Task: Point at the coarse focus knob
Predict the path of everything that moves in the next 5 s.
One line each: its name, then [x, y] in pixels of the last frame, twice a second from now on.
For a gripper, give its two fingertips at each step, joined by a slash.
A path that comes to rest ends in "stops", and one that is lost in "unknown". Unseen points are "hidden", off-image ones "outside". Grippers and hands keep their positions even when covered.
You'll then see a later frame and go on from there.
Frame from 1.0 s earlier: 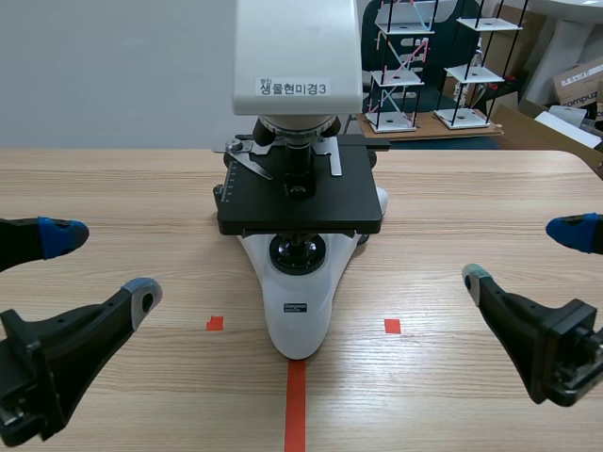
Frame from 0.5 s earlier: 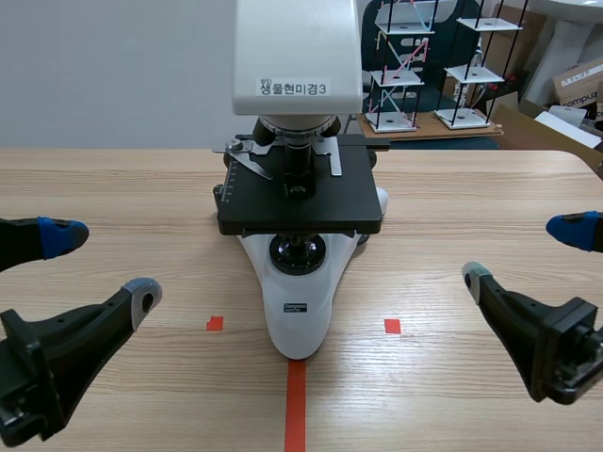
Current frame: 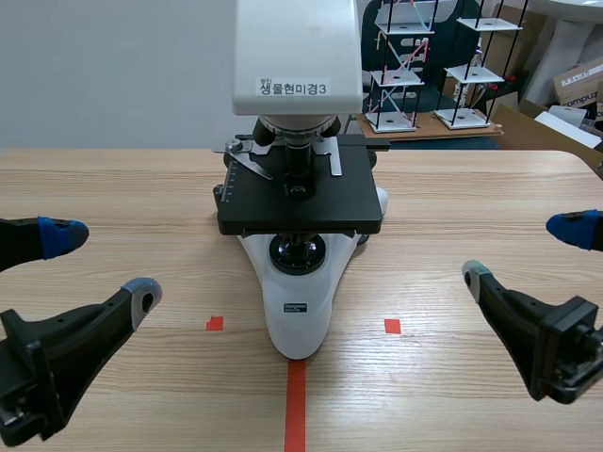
robot's right gripper: [480, 273]/[558, 228] [491, 267]/[550, 232] [525, 231]/[526, 230] [527, 191]/[527, 190] [541, 73]/[541, 73] outside [445, 35]/[445, 35] [392, 72]/[393, 71] stops

